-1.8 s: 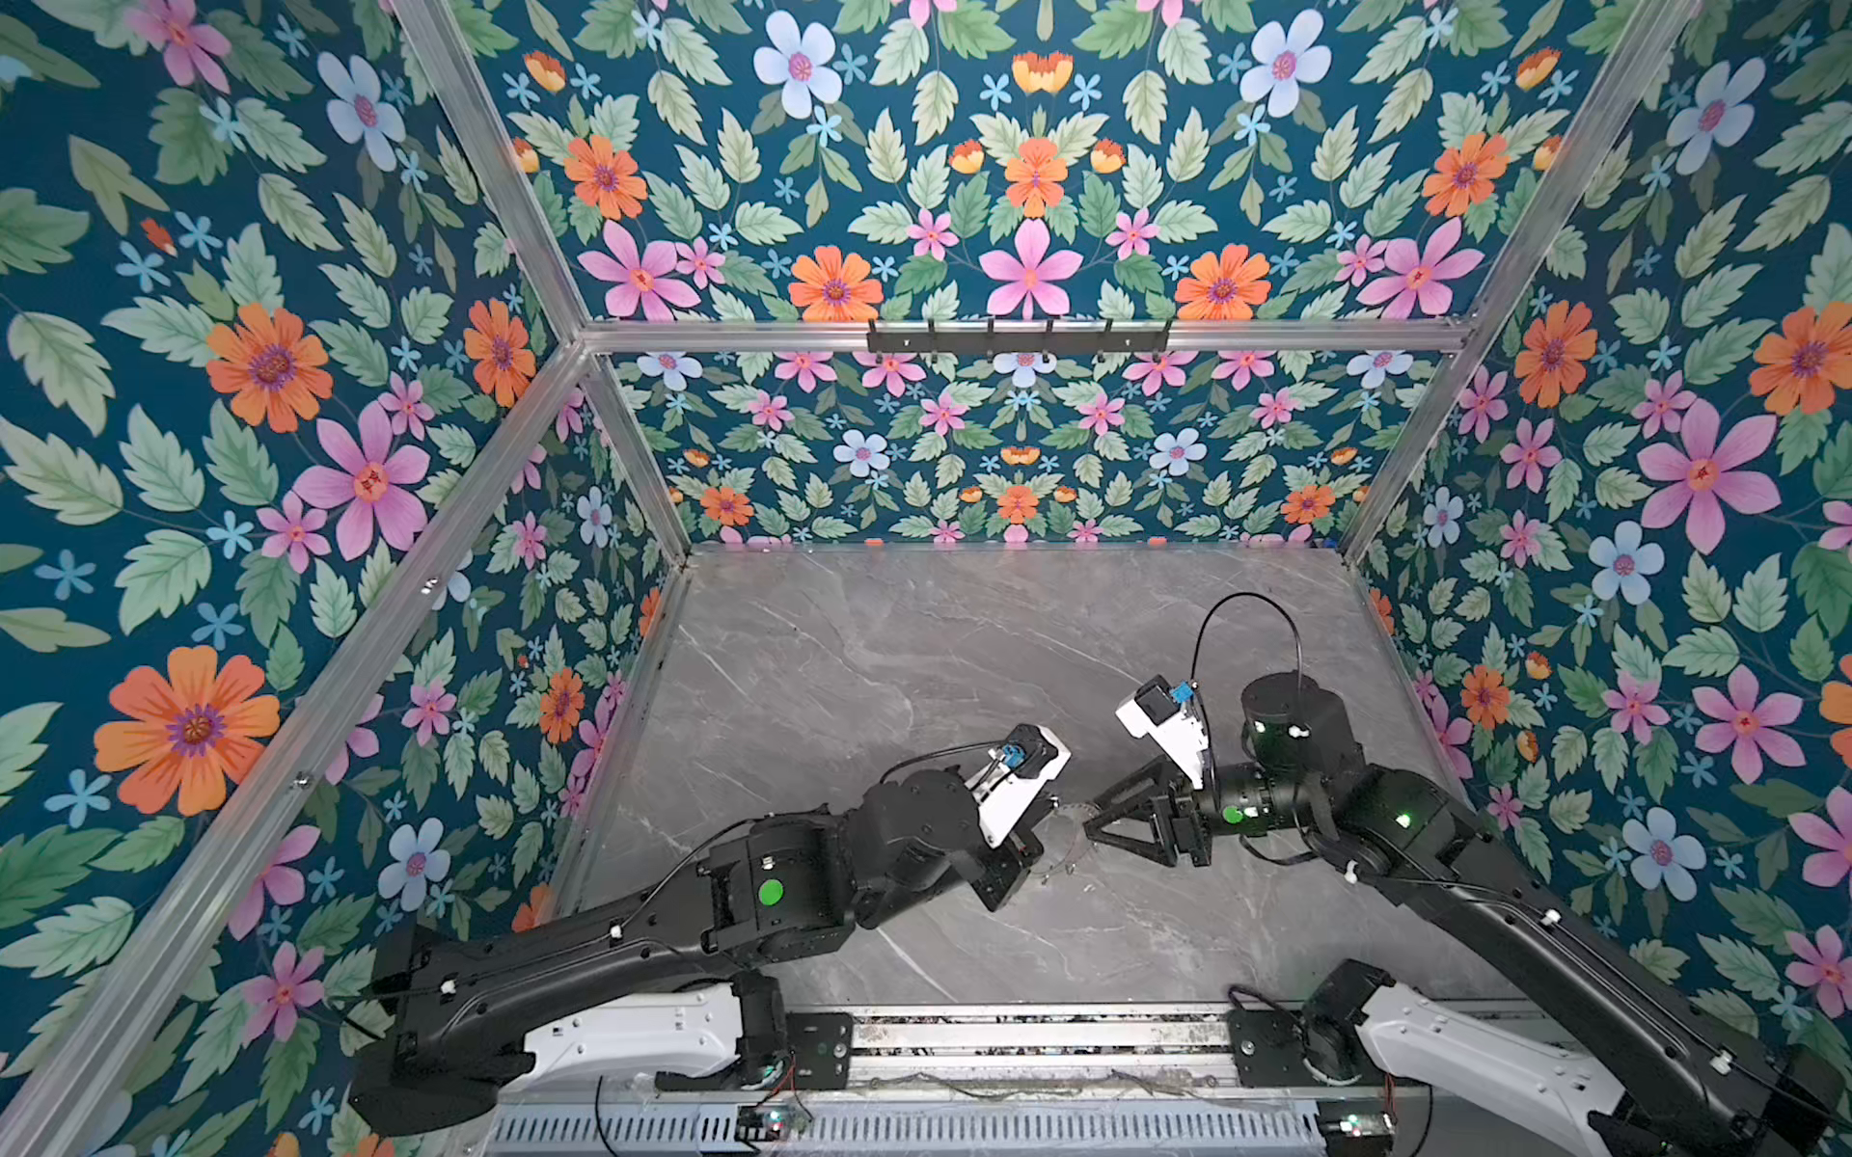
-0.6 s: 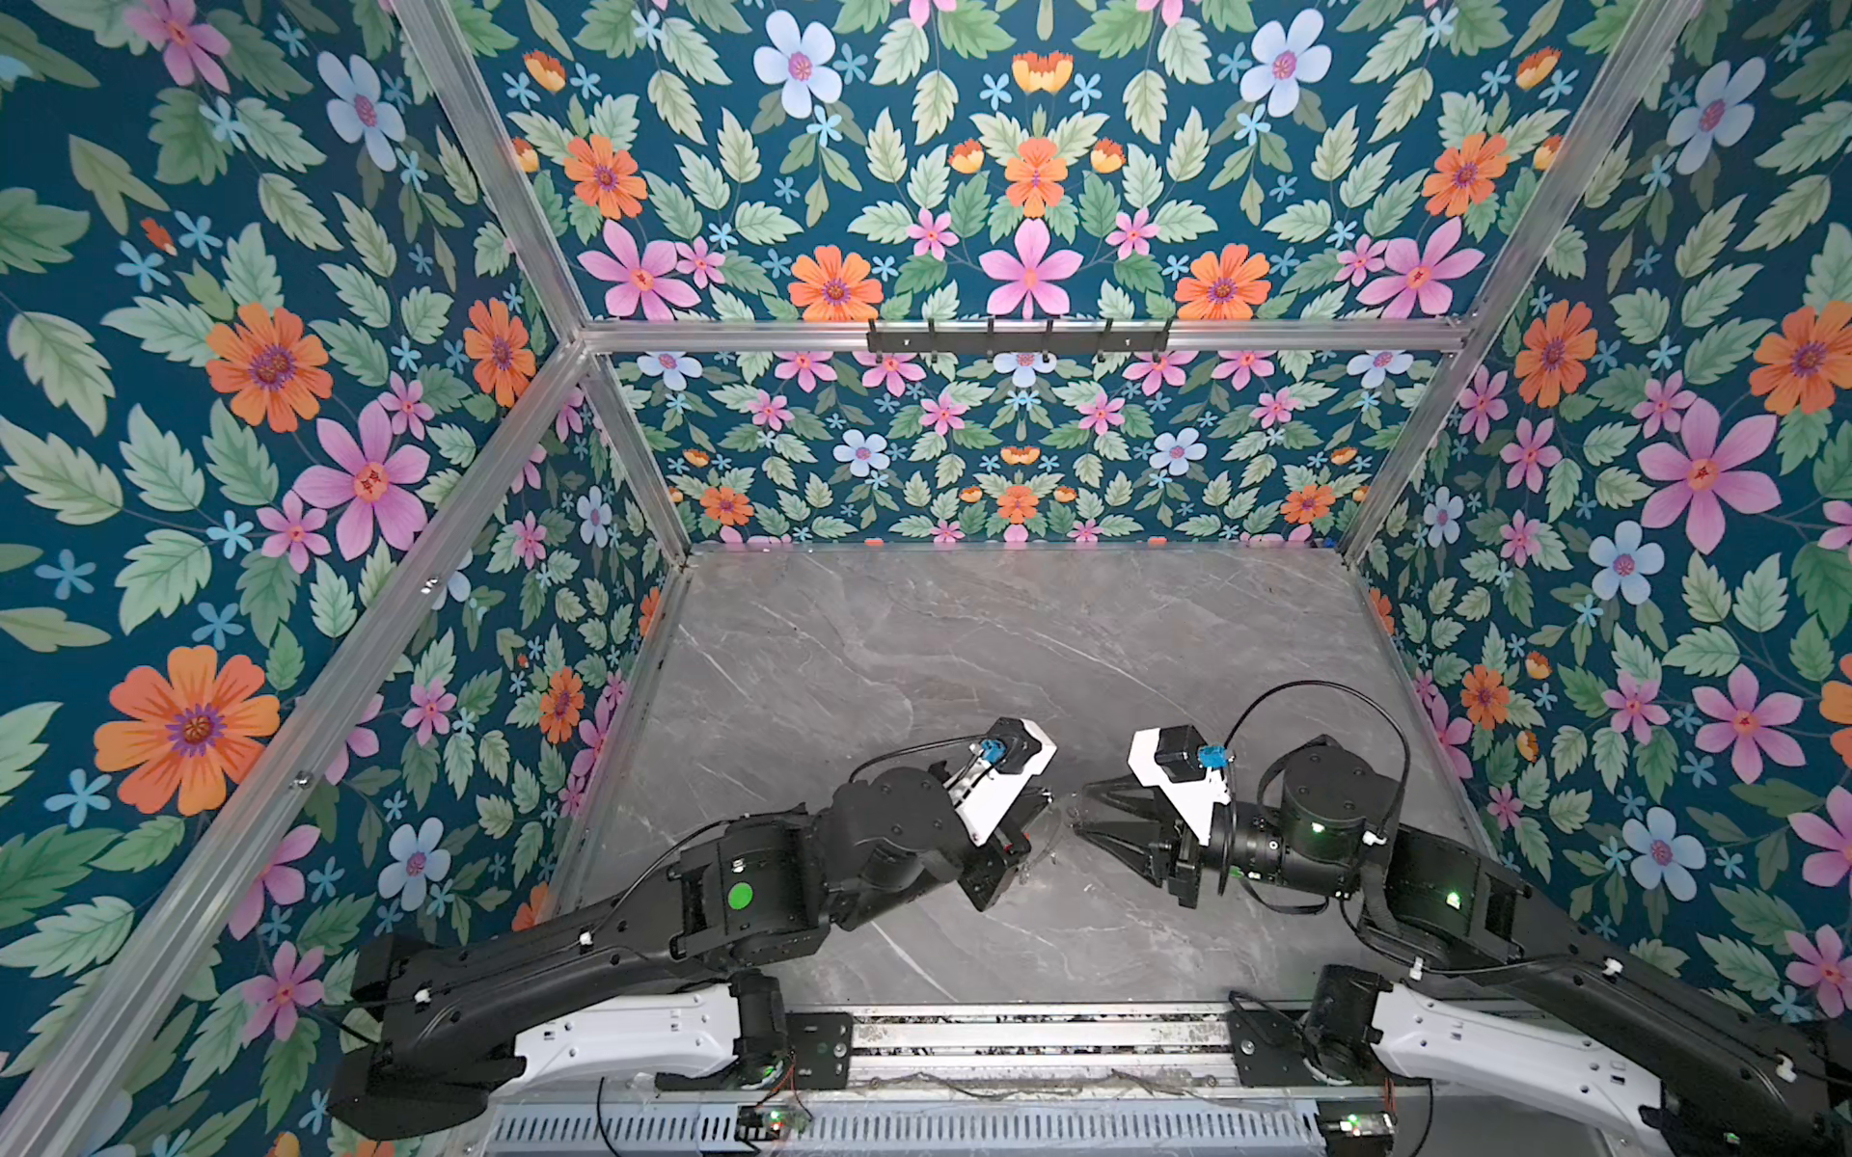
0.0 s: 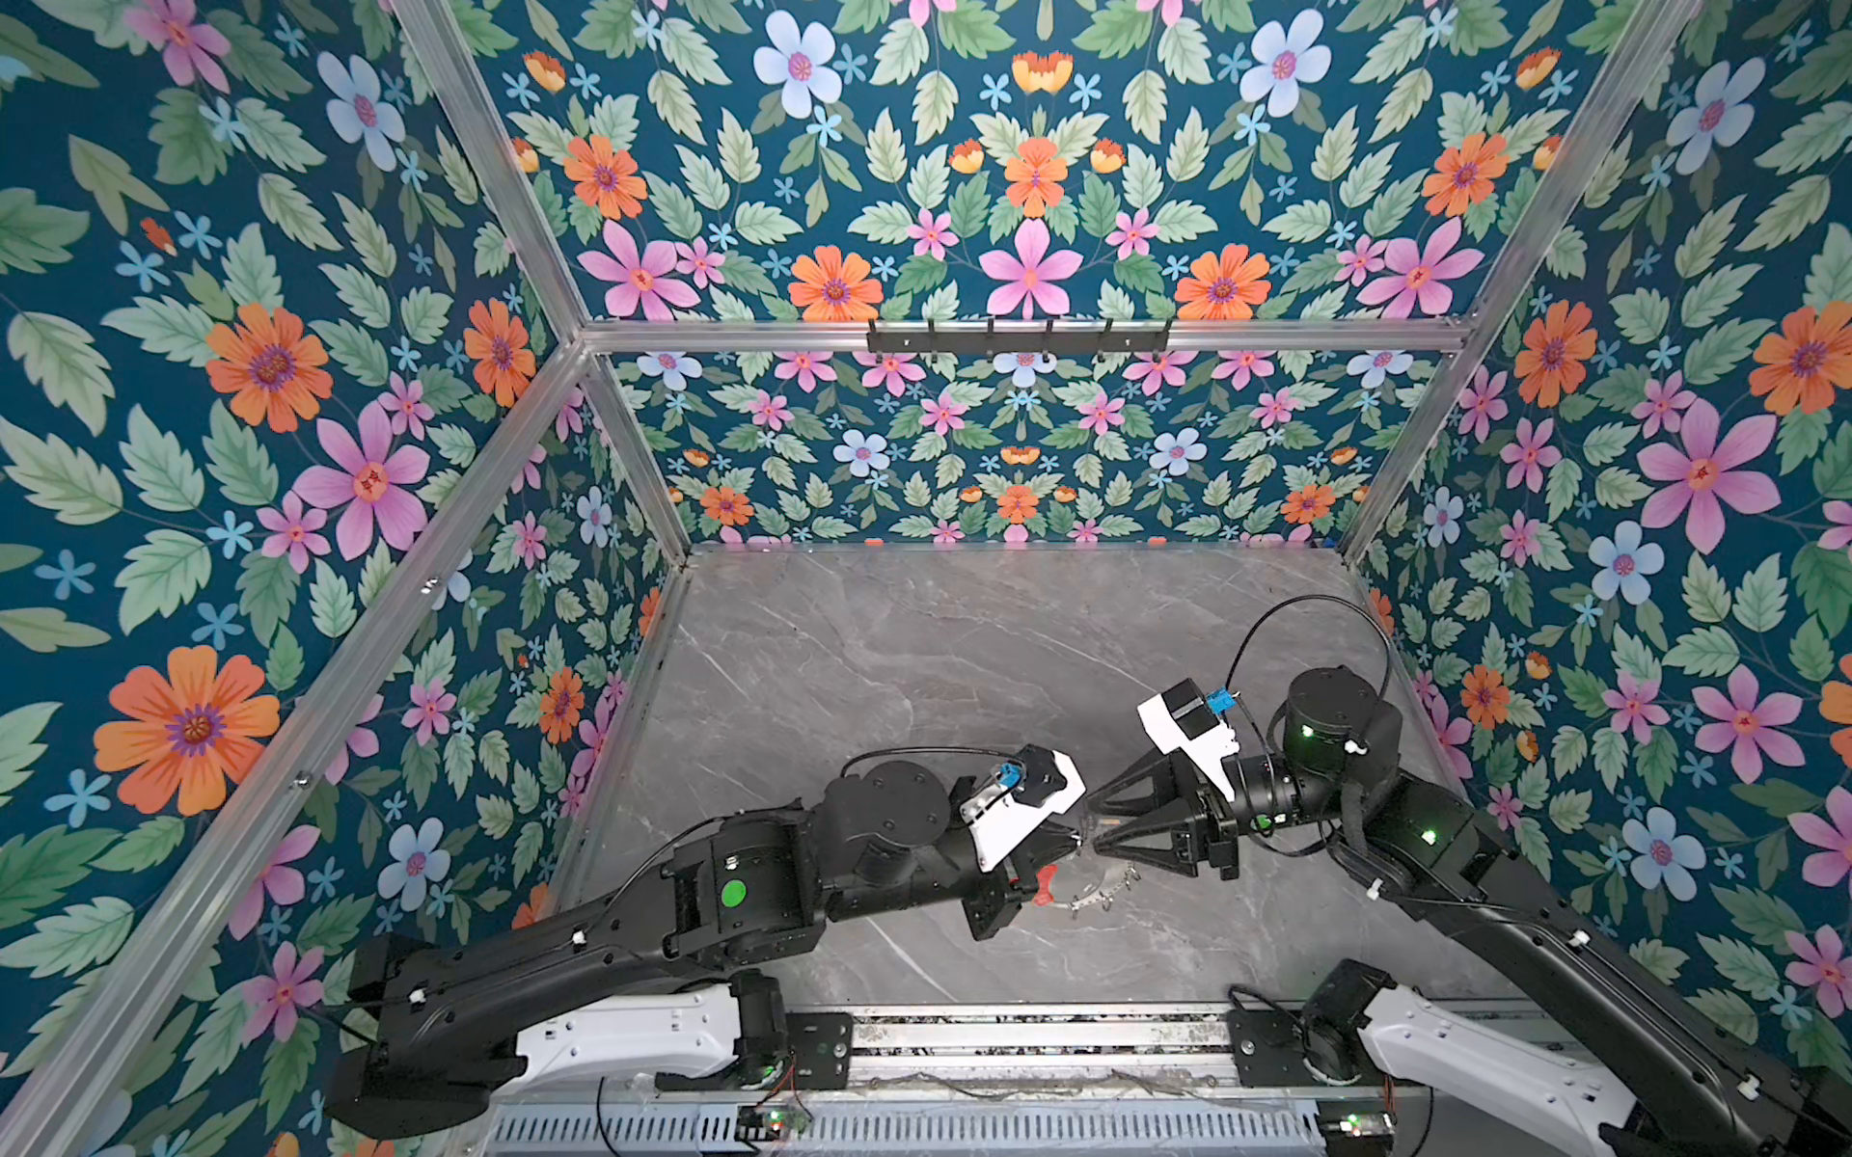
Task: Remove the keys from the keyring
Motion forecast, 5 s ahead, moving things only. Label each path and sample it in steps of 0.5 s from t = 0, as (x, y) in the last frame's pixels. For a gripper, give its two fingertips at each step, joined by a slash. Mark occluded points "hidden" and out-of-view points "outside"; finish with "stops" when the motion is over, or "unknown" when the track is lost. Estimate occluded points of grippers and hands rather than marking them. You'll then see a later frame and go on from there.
large metal keyring with red grip: (1079, 874) (1074, 879) (1080, 897) (1071, 885) (1067, 871) (1071, 844) (1070, 842) (1068, 841) (1069, 839) (1070, 836) (1072, 824)
robot's left gripper: (1080, 841)/(1080, 842) (1082, 835)/(1083, 836) (1079, 825)/(1080, 827) (1047, 767)/(1080, 812) (1054, 723)/(1089, 766) (1035, 752)/(1065, 796) (1084, 773)/(1095, 791) (1096, 787)/(1097, 789) (1093, 778)/(1100, 789) (1093, 777)/(1093, 777) (1083, 783)/(1083, 783)
robot's right gripper: (1095, 842)/(1086, 805) (1091, 855)/(1082, 836) (1082, 839)/(1081, 837) (1079, 824)/(1079, 823) (1077, 818)/(1077, 817) (1093, 786)/(1093, 784) (1091, 779)/(1091, 778) (1090, 778)/(1091, 777) (1091, 776)/(1091, 774) (1091, 775)/(1091, 774) (1097, 799)/(1099, 776)

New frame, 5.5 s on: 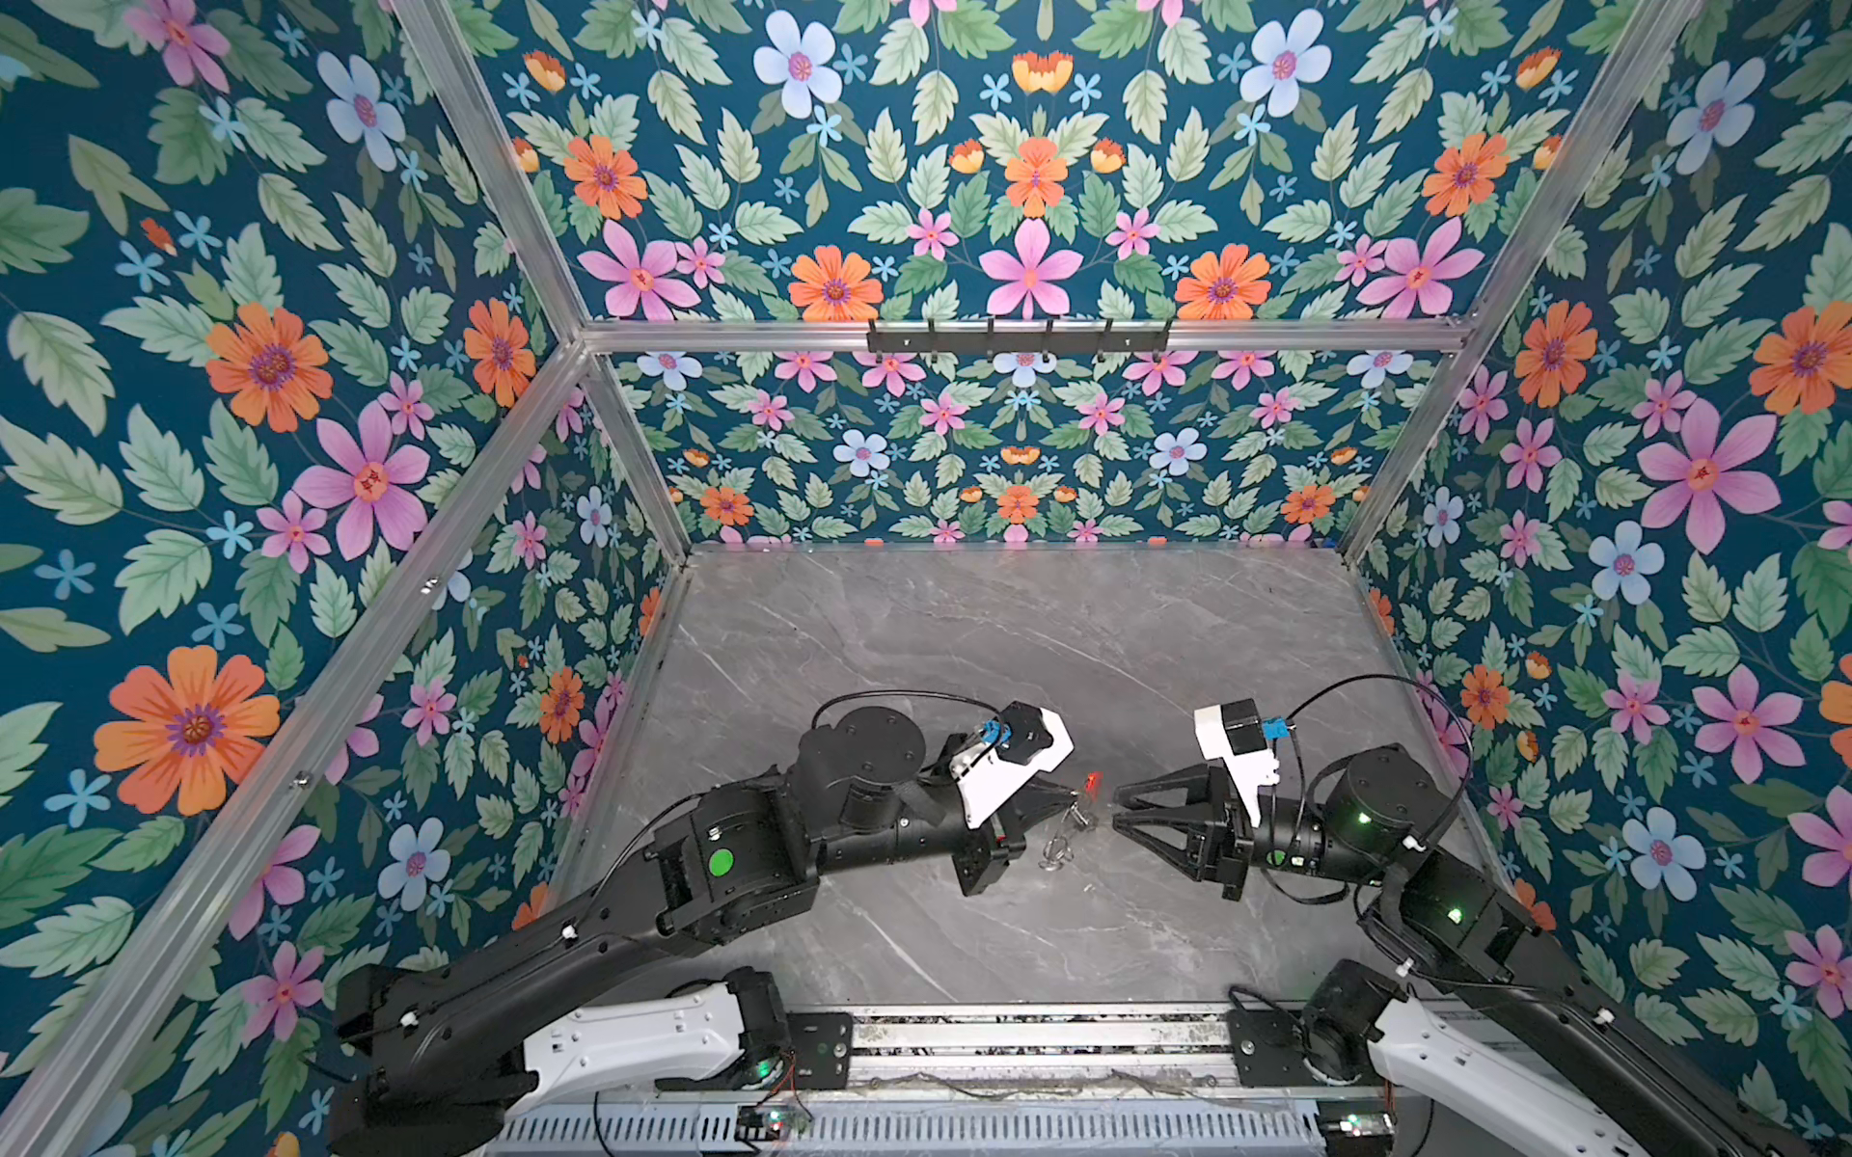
robot's right gripper: (1113, 818)/(1115, 795) (1083, 850)/(1081, 814) (1073, 842)/(1073, 815) (1087, 844)/(1089, 803) (1077, 828)/(1078, 812) (1072, 821)/(1072, 819) (1086, 818)/(1086, 816) (1079, 811)/(1080, 809) (1069, 810)/(1069, 808) (1082, 799)/(1083, 797) (1086, 795)/(1087, 793)

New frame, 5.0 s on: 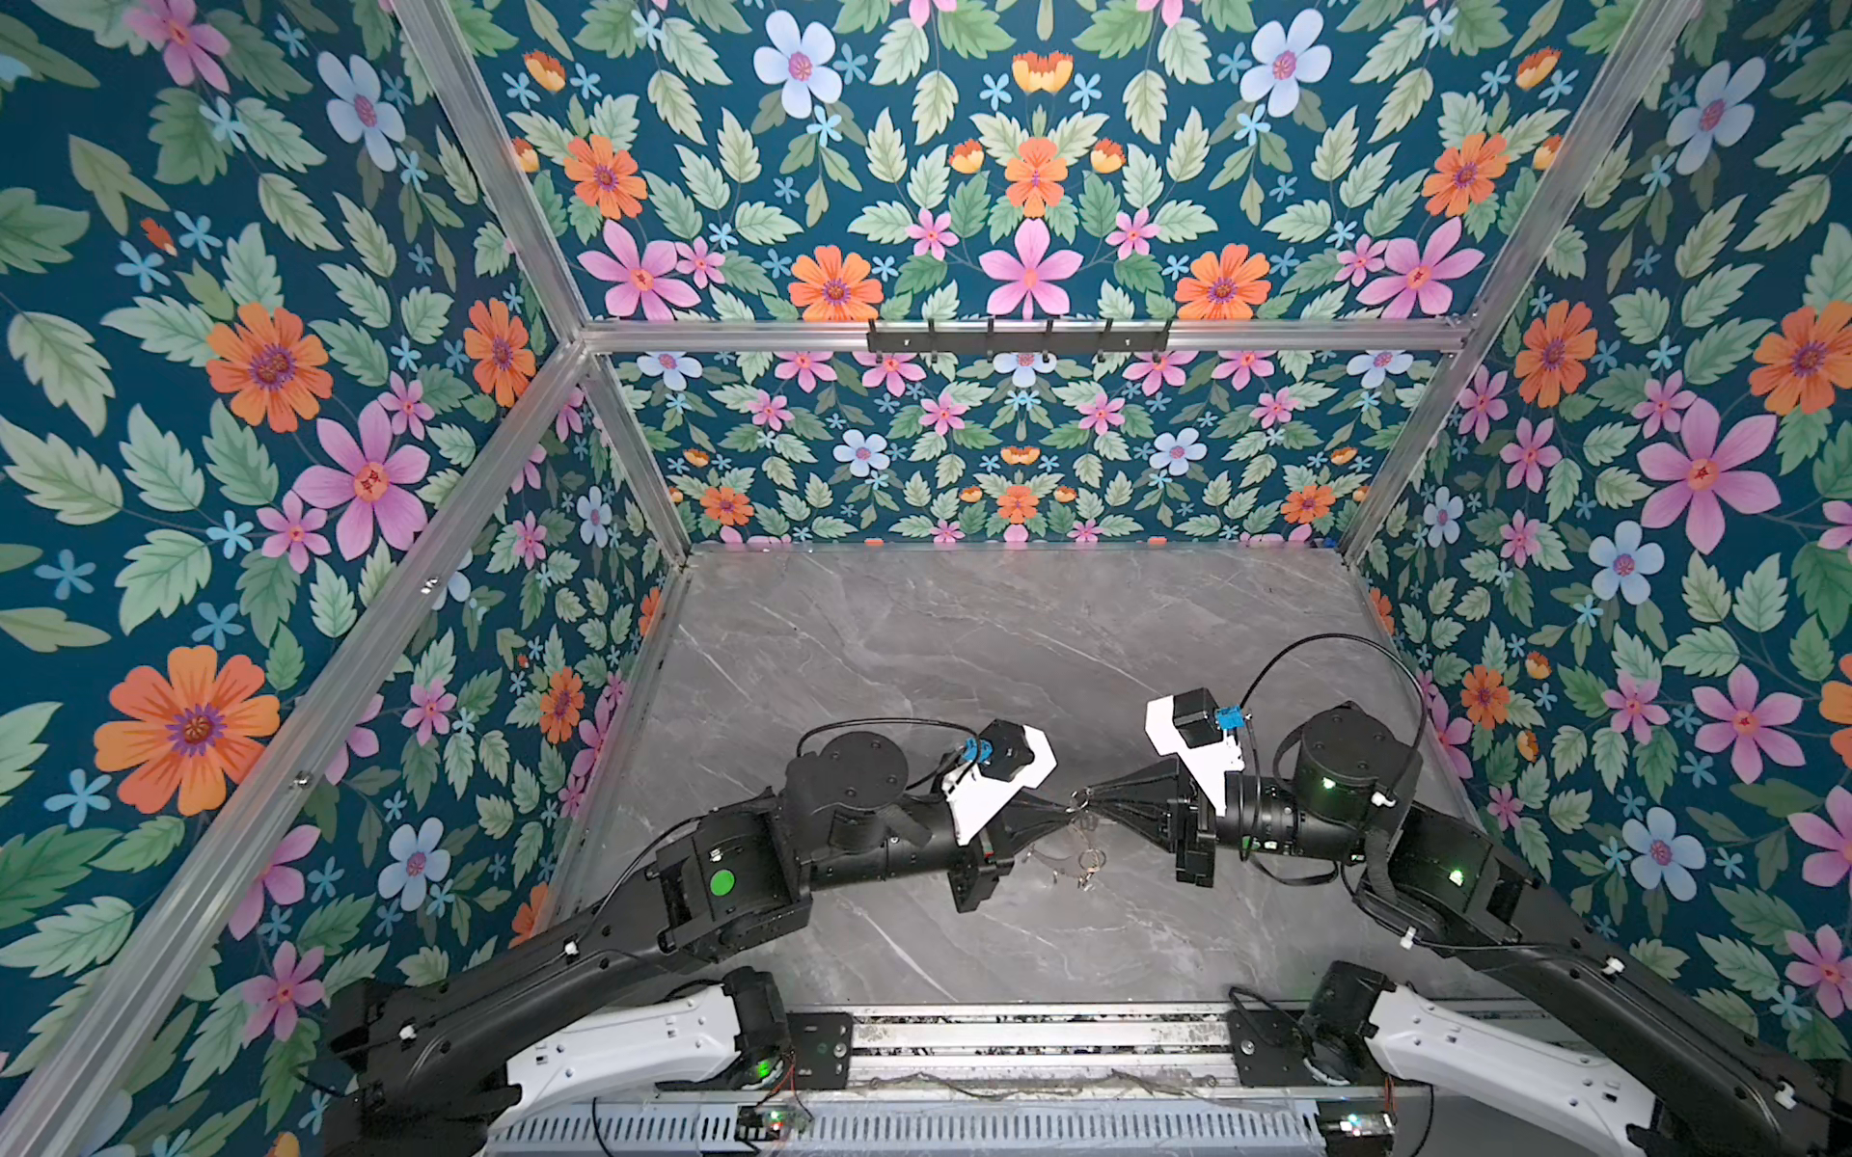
large metal keyring with red grip: (1085, 839) (1077, 856) (1068, 853) (1060, 848) (1050, 840) (1049, 842) (1069, 845) (1075, 847) (1077, 858) (1088, 875) (1113, 887)
robot's left gripper: (1072, 820)/(1072, 821) (1081, 826)/(1081, 827) (1078, 827)/(1078, 827) (1073, 808)/(1080, 825) (1068, 804)/(1075, 820) (1055, 798)/(1068, 825) (1056, 813)/(1056, 813) (1069, 817)/(1069, 818) (1073, 830)/(1073, 830) (1071, 850)/(1071, 850) (1089, 858)/(1089, 859)
robot's right gripper: (1086, 795)/(1086, 793) (1081, 806)/(1082, 803) (1078, 805)/(1079, 802) (1075, 801)/(1075, 799) (1070, 801)/(1070, 798) (1072, 793)/(1073, 790) (1075, 785)/(1075, 782) (1076, 785)/(1077, 782) (1077, 792)/(1077, 789) (1071, 816)/(1072, 813) (1079, 832)/(1079, 829)

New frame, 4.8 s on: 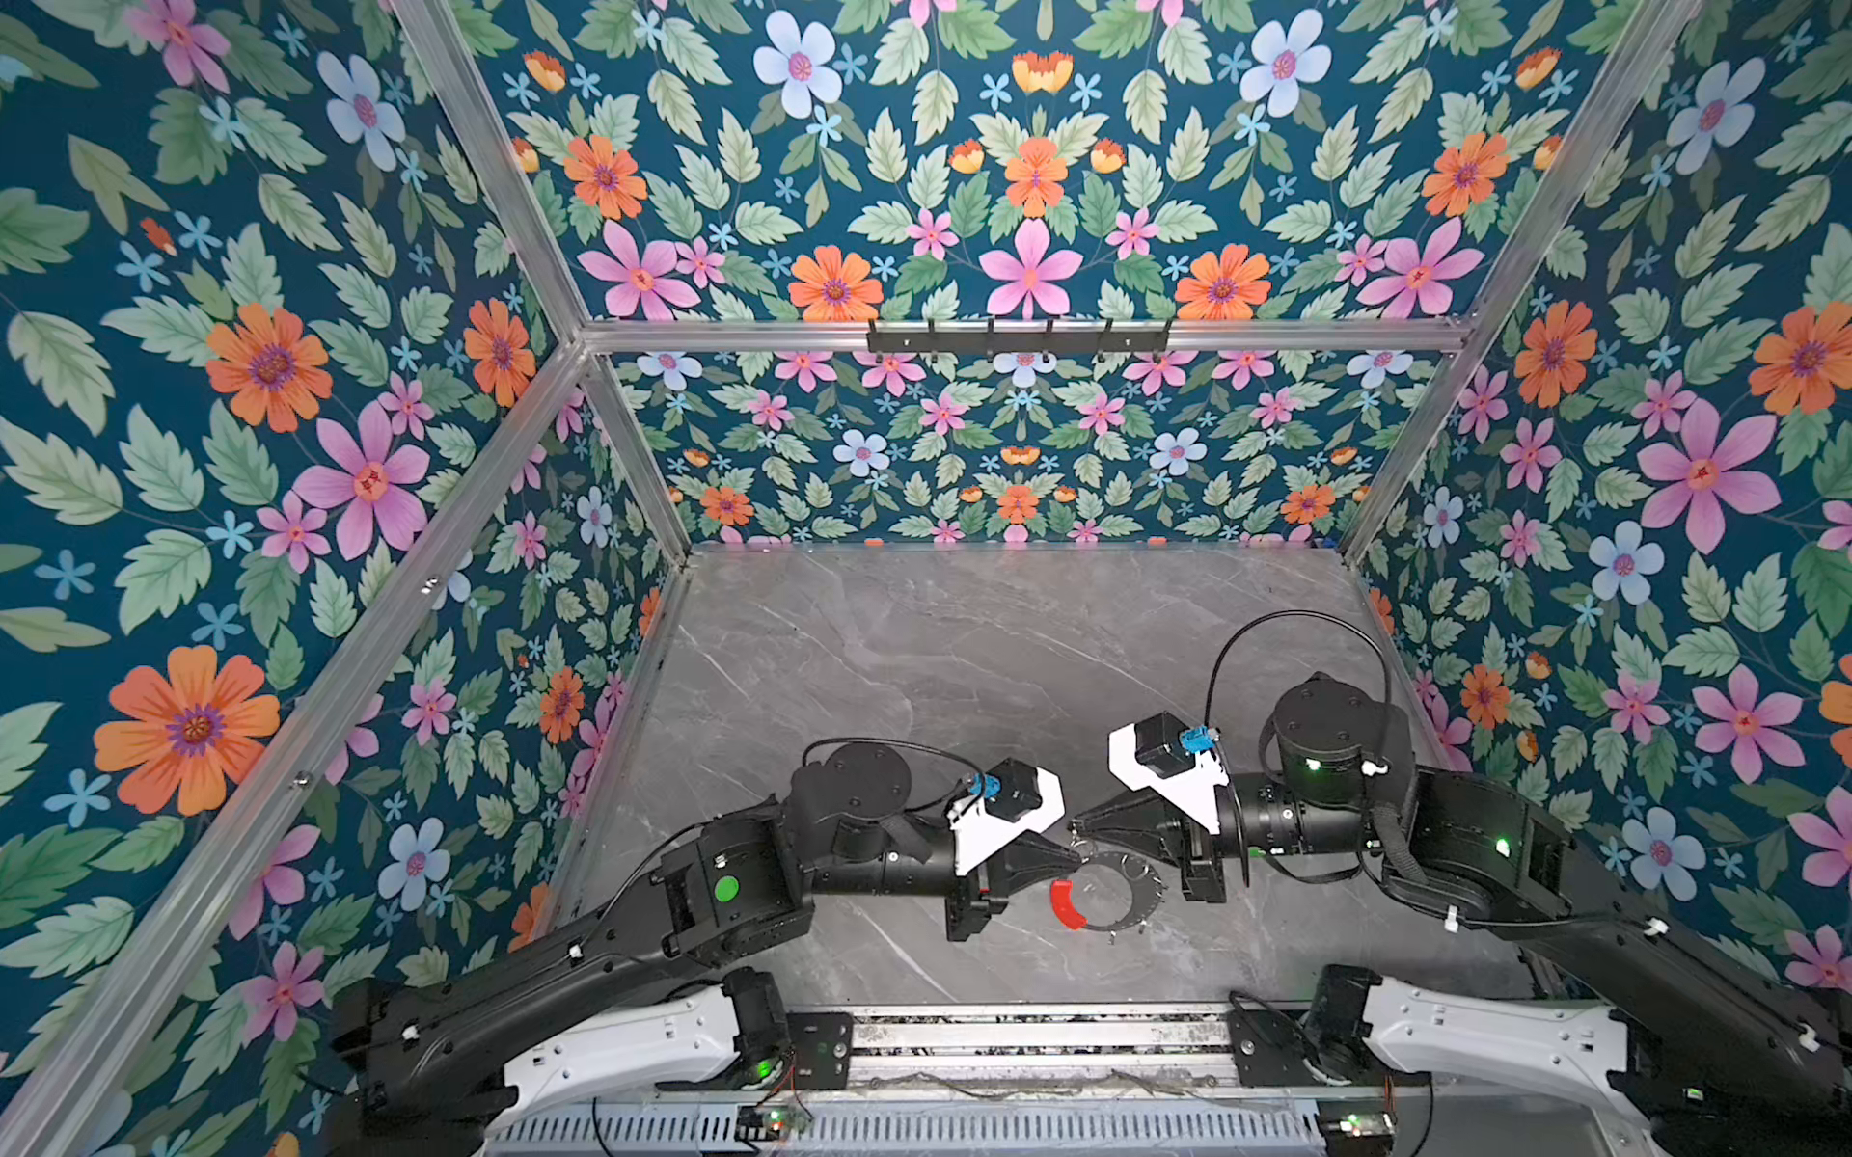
large metal keyring with red grip: (1105, 888) (1125, 884) (1125, 870) (1118, 864) (1114, 862) (1110, 860) (1111, 865) (1098, 887) (1104, 922) stops
robot's right gripper: (1076, 830)/(1076, 827) (1077, 832)/(1077, 829) (1059, 841)/(1057, 822) (1067, 830)/(1067, 783) (1100, 844)/(1098, 799) (1121, 833)/(1124, 792) (1136, 835)/(1140, 802) (1142, 828)/(1148, 799) (1118, 892)/(1115, 847) (1097, 885)/(1094, 867) (1115, 877)/(1114, 874)

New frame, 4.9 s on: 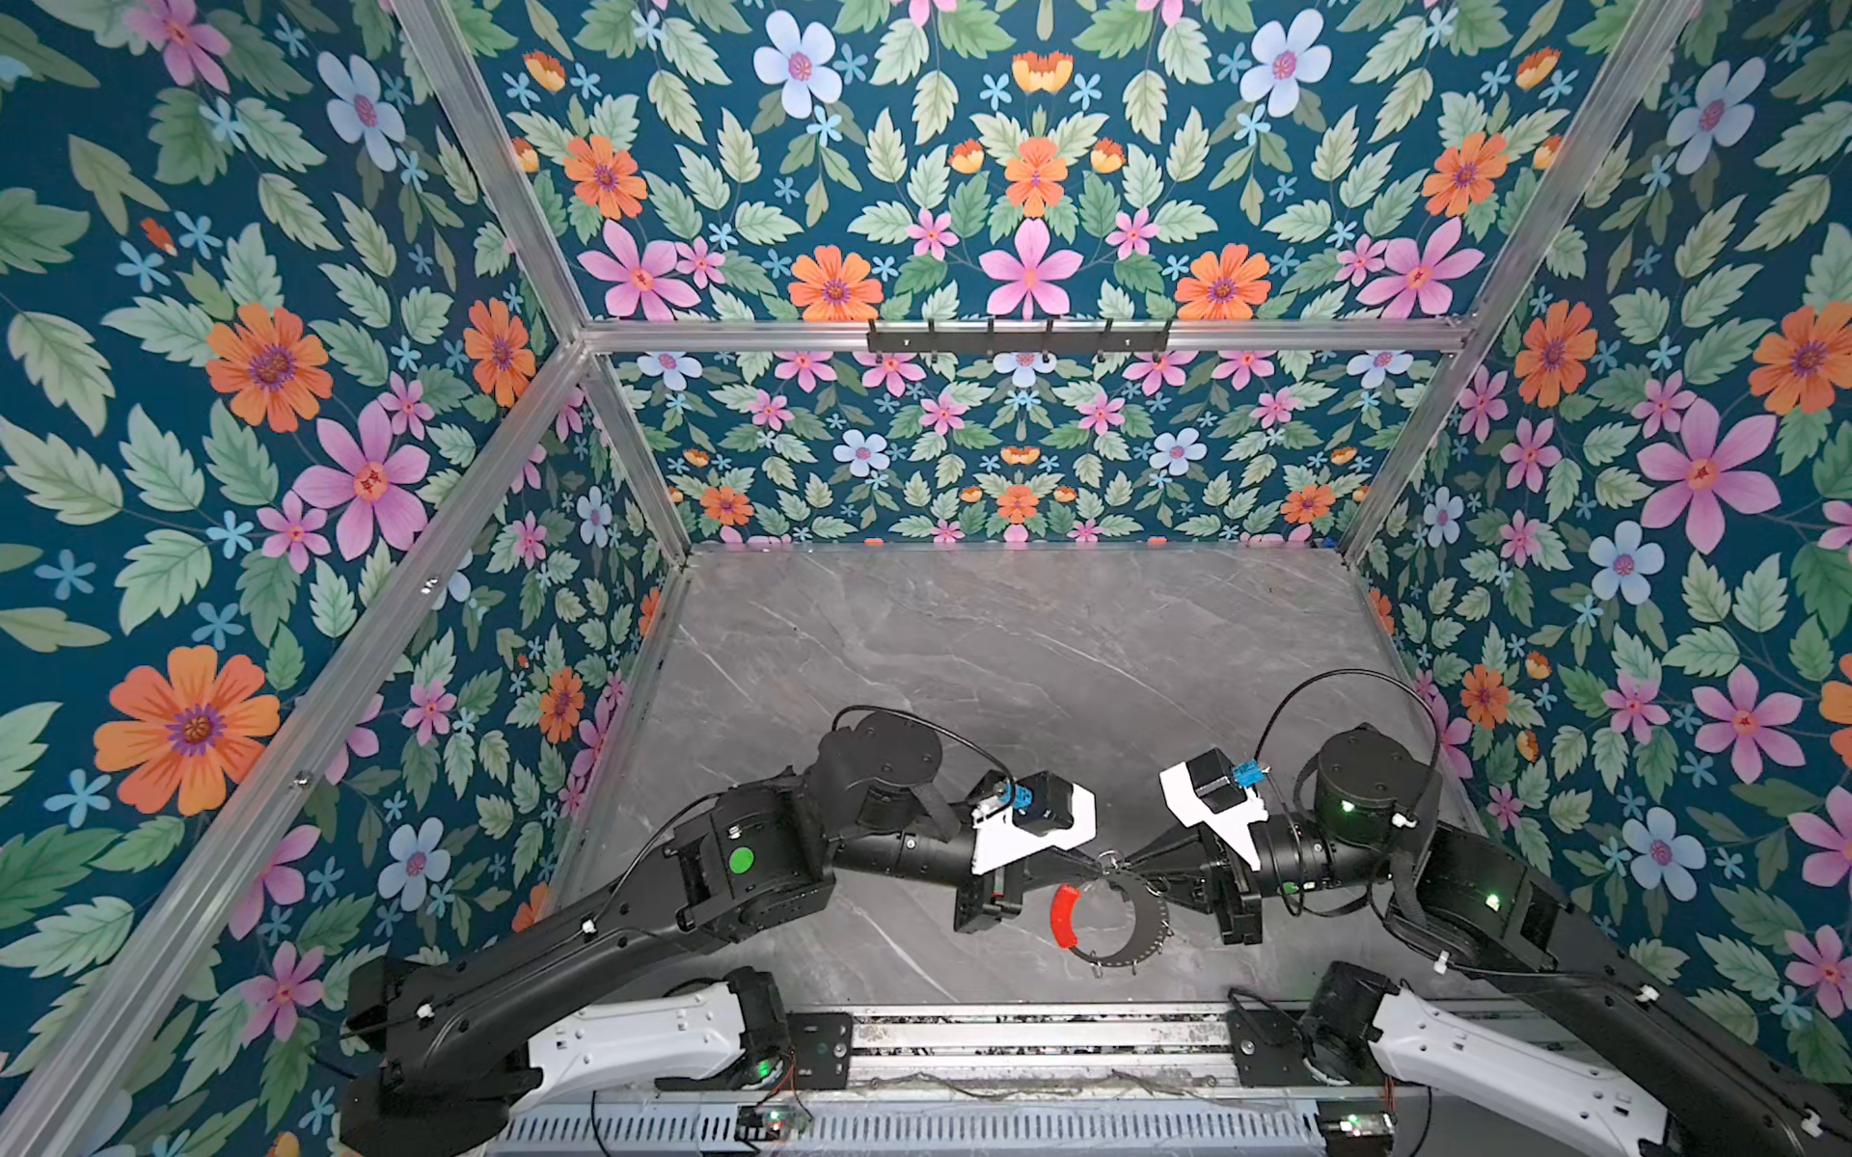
large metal keyring with red grip: (1108, 917) (1102, 903) (1100, 895) (1110, 902) (1112, 905) (1115, 913) (1092, 879) (1059, 861) (1063, 838) (1092, 826) (1081, 826)
robot's left gripper: (1100, 873)/(1100, 873) (1093, 867)/(1093, 868) (1093, 865)/(1093, 866) (1098, 858)/(1098, 858) (1095, 855)/(1095, 855) (1093, 844)/(1093, 844) (1080, 814)/(1086, 835) (1061, 794)/(1072, 824) (1044, 783)/(1059, 814) (1020, 762)/(1044, 802) (1041, 766)/(1065, 807)
robot's right gripper: (1109, 880)/(1109, 877) (1121, 856)/(1121, 853) (1121, 828)/(1121, 825) (1110, 820)/(1110, 817) (1095, 823)/(1095, 820) (1084, 826)/(1085, 823) (1076, 821)/(1076, 818) (1072, 812)/(1072, 810) (1066, 798)/(1067, 795) (1069, 778)/(1070, 776) (1071, 772)/(1072, 771)

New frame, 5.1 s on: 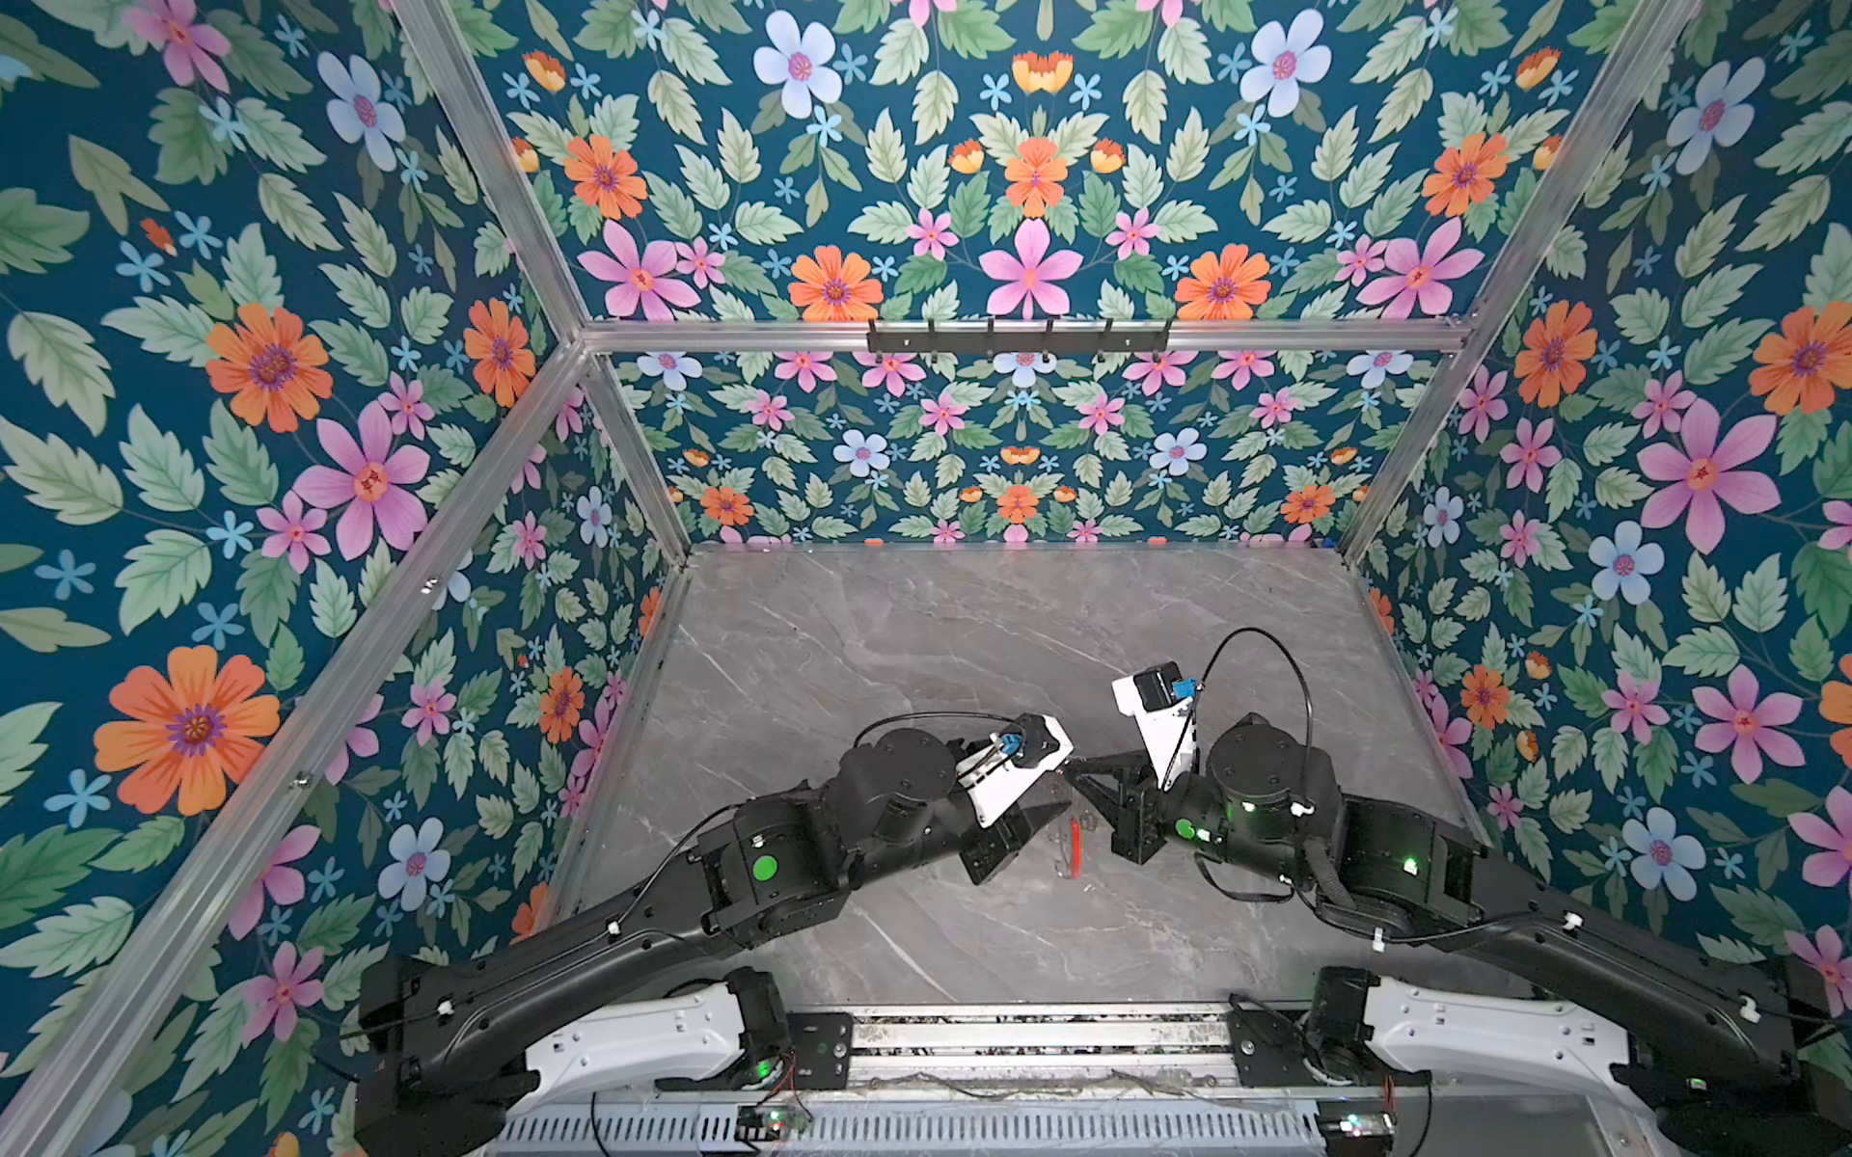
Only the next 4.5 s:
large metal keyring with red grip: (1071, 827) (1065, 819) (1079, 813) (1069, 802) (1075, 797) (1091, 796) (1101, 807) (1102, 826) (1101, 841) (1088, 854)
robot's left gripper: (1043, 765)/(1067, 804) (1049, 772)/(1062, 793) (1046, 771)/(1055, 785) (1045, 773)/(1049, 779) (1052, 779)/(1053, 779) (1065, 786)/(1065, 786) (1084, 807)/(1084, 808) (1083, 823)/(1083, 823) (1096, 824)/(1096, 824) (1086, 837)/(1086, 837)
robot's right gripper: (1067, 771)/(1069, 770) (1059, 776)/(1060, 775) (1054, 778)/(1056, 777) (1053, 778)/(1055, 777) (1064, 771)/(1066, 770) (1089, 762)/(1091, 761) (1105, 777)/(1107, 775) (1096, 802)/(1108, 774) (1106, 830)/(1125, 781) (1093, 825)/(1116, 781)

